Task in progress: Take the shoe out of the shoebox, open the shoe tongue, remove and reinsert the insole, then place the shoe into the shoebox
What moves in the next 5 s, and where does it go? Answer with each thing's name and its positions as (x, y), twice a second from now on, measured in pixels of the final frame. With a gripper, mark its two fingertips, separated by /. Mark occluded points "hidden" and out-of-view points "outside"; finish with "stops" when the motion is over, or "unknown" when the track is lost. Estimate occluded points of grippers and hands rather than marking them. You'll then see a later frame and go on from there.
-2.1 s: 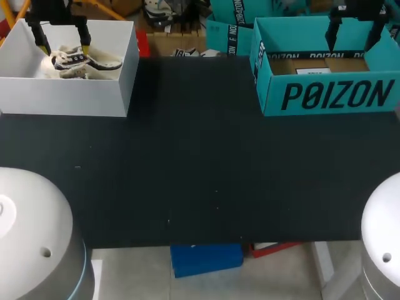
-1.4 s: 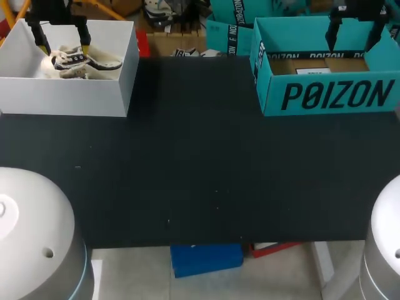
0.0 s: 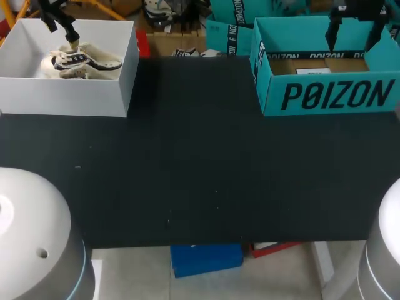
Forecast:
black and cream canvas sneaker: (76, 79) (76, 79) (76, 79) (76, 79) (76, 79) (76, 79) (76, 78) (75, 76) (74, 72) (75, 59) (83, 53)
robot's left gripper: (55, 28)/(74, 44) (69, 31)/(73, 51) (85, 41)/(76, 60) (90, 49)/(85, 68) (95, 57)/(92, 74) (94, 68)/(92, 76) (96, 75)/(95, 82) (93, 79)/(93, 79) (93, 72)/(93, 72) (90, 51)/(90, 51) (90, 20)/(90, 21)

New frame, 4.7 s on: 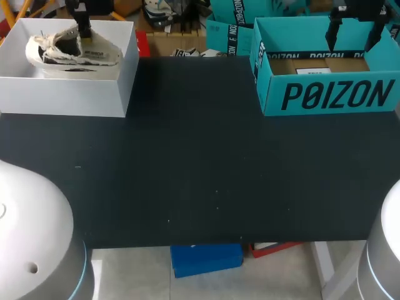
black and cream canvas sneaker: (74, 50) (88, 56) (106, 67) (137, 102) (162, 124) (187, 146) (193, 151) stops
robot's left gripper: (88, 39)/(88, 39) (95, 18)/(95, 18) (116, 48)/(116, 49) (154, 87)/(155, 87) (189, 119)/(189, 119) (207, 135)/(207, 136) (214, 128)/(216, 136) (197, 99)/(199, 121) (153, 94)/(151, 116) (141, 94)/(140, 118) (140, 96)/(138, 119)

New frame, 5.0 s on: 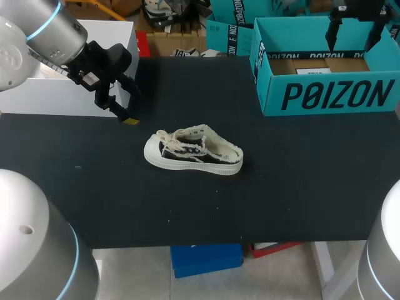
robot's right gripper: (331, 48)/(363, 47) (319, 74)/(348, 68) (307, 88)/(332, 71) (307, 127)/(322, 106) (315, 128)/(324, 105) (301, 142)/(302, 115) (271, 152)/(273, 127) (253, 169)/(257, 143) (244, 161)/(248, 137) (234, 170)/(240, 147) (229, 171)/(235, 147)

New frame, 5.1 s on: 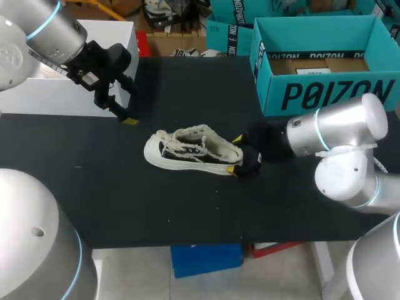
robot's left gripper: (139, 96)/(138, 119) (139, 96)/(138, 119) (139, 96)/(138, 119) (167, 108)/(173, 129) (179, 118)/(198, 134) (189, 117)/(205, 133) (182, 126)/(208, 138) (189, 129)/(218, 139) (191, 128)/(220, 139) (190, 134)/(213, 143) (202, 138)/(205, 139)

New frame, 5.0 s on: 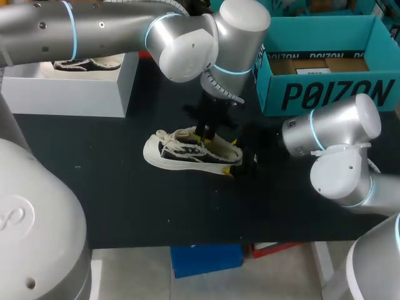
robot's left gripper: (202, 138)/(205, 139) (201, 131)/(201, 132) (192, 125)/(192, 125) (171, 121)/(171, 121) (154, 131)/(154, 131) (154, 138)/(156, 139) (158, 122)/(178, 128) (174, 106)/(187, 120) (195, 106)/(195, 120) (200, 117)/(199, 119) (199, 118)/(199, 118)

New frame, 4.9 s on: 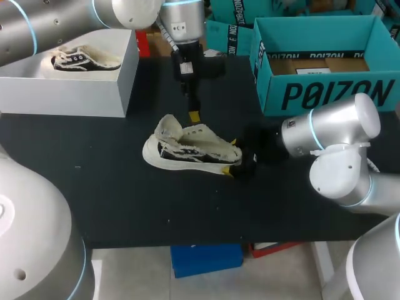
robot's left gripper: (199, 118)/(199, 118) (198, 123)/(198, 123) (194, 132)/(194, 132) (197, 144)/(197, 144) (201, 153)/(201, 153) (200, 163)/(200, 163) (199, 163)/(199, 163) (199, 160)/(199, 164) (198, 157)/(197, 163) (193, 155)/(192, 163) (193, 154)/(192, 162)

